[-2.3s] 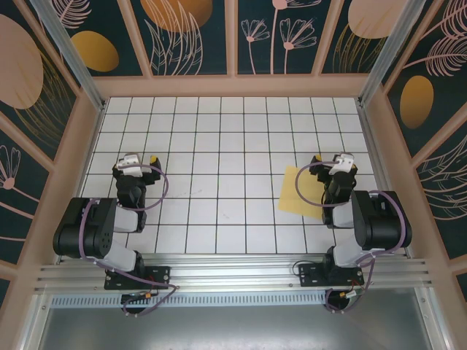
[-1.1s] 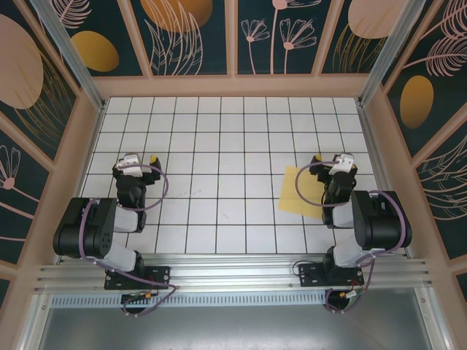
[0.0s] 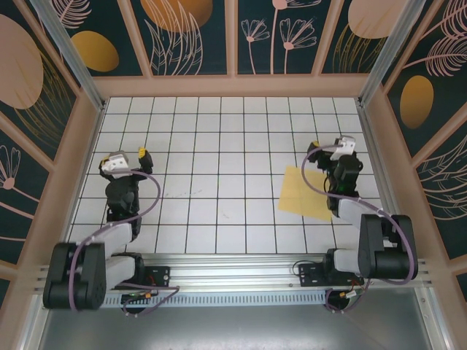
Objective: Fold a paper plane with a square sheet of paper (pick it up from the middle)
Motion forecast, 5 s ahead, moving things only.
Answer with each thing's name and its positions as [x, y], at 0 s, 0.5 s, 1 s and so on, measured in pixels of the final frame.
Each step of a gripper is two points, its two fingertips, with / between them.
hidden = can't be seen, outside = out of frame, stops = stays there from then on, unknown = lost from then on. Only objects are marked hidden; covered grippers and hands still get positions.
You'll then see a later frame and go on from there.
yellow square sheet of paper: [308, 194] [294, 190] [281, 186] [268, 183] [256, 184] [249, 186] [246, 190] stops
robot's left gripper: [113, 155]/[141, 149] [105, 168]/[125, 154] [138, 183]/[155, 172] [158, 185]/[174, 176] [182, 188]/[199, 182] [176, 183]/[194, 176] stops
robot's right gripper: [316, 143]/[341, 147] [287, 168]/[303, 175] [278, 188]/[293, 195] [233, 189]/[248, 189] [257, 178]/[272, 181] [253, 185]/[269, 189] [236, 188]/[259, 187] [234, 189]/[256, 187] [234, 188]/[255, 186] [239, 187]/[251, 186] [237, 180]/[243, 180]

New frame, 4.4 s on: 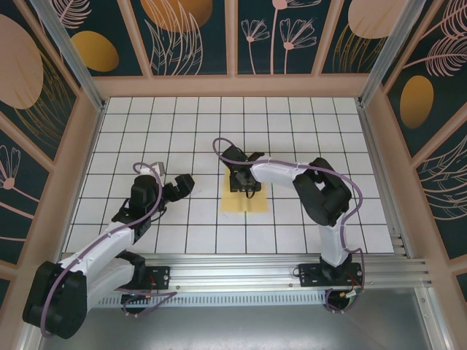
yellow square sheet of paper: [244, 190] [245, 188] [245, 187] [249, 190] [254, 192] [256, 193] stops
robot's left gripper: [173, 184]/[191, 177] [174, 181]/[191, 175] [179, 182]/[195, 174] [188, 183]/[203, 175] [209, 184]/[224, 178] [221, 183]/[237, 178] [221, 181]/[237, 177] [221, 182]/[237, 177] [221, 182]/[237, 177] [222, 182]/[237, 177] [229, 180]/[239, 177]
robot's right gripper: [238, 187]/[251, 186] [239, 183]/[245, 183] [239, 175]/[244, 177] [250, 184]/[258, 188] [255, 185]/[269, 190] [261, 188]/[275, 193] stops

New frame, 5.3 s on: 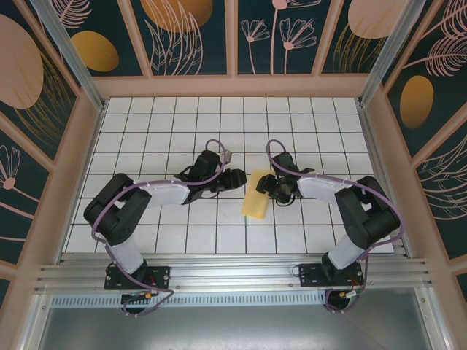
robot's left gripper: [239, 180]/[247, 178] [245, 184]/[250, 183] [251, 186]/[252, 186] [252, 190]/[252, 190] stops
robot's right gripper: [261, 190]/[274, 196] [262, 190]/[274, 196] [262, 190]/[274, 196] [261, 190]/[274, 196] [266, 182]/[279, 188] [263, 190]/[264, 191] [267, 199]/[268, 199] [267, 196]/[268, 197] [267, 207]/[267, 207] [263, 211]/[264, 212] [262, 210]/[262, 211]

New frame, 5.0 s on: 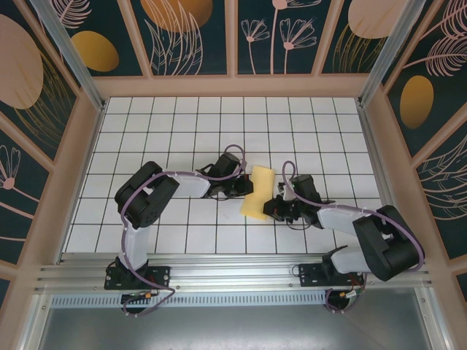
robot's left gripper: [252, 191]/[253, 190] [252, 191]/[253, 191] [252, 191]/[253, 191] [252, 191]/[253, 191] [252, 191]/[253, 191] [252, 191]/[253, 191] [252, 191]/[253, 191] [252, 191]/[253, 190] [249, 178]/[255, 178] [237, 178]/[245, 177] [230, 187]/[240, 186]
robot's right gripper: [262, 211]/[262, 211] [264, 212]/[265, 212] [269, 189]/[270, 189] [271, 189]/[272, 189] [272, 183]/[273, 184] [274, 176]/[275, 176] [276, 172]/[276, 173] [277, 172]/[278, 173] [282, 170]/[286, 173] [277, 180]/[282, 184] [270, 191]/[276, 195]

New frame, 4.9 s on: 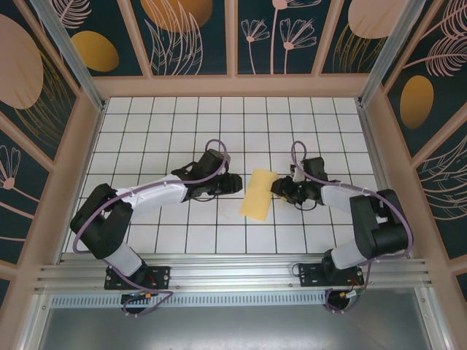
yellow square sheet of paper: [259, 195] [253, 193] [251, 192] stops
robot's left gripper: [231, 186]/[240, 185] [231, 188]/[241, 186] [228, 190]/[239, 187] [226, 193]/[236, 188] [228, 193]/[238, 187] [229, 195]/[239, 189] [231, 195]/[241, 189] [232, 195]/[241, 190] [233, 198]/[242, 192] stops
robot's right gripper: [271, 190]/[276, 194] [264, 188]/[267, 190] [260, 180]/[266, 182] [261, 190]/[266, 192] [260, 200]/[263, 202] [260, 203]/[265, 206] [260, 195]/[263, 197] [259, 185]/[260, 186] [262, 200]/[263, 200] stops

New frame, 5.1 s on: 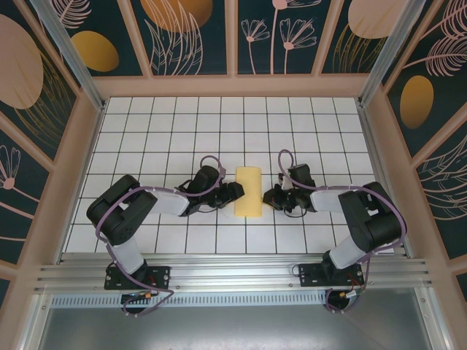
robot's left gripper: [235, 198]/[244, 193] [238, 198]/[246, 193] [241, 196]/[249, 190] [244, 192]/[252, 187] [246, 190]/[250, 187] stops
robot's right gripper: [262, 201]/[263, 201] [262, 200]/[263, 201] [262, 200]/[263, 201] [262, 200]/[264, 201] [264, 194]/[271, 197] [267, 197]/[276, 201] [257, 196]/[267, 199] [246, 215]/[259, 209] [237, 214]/[252, 205] [242, 205]/[247, 202] [248, 202]/[248, 202]

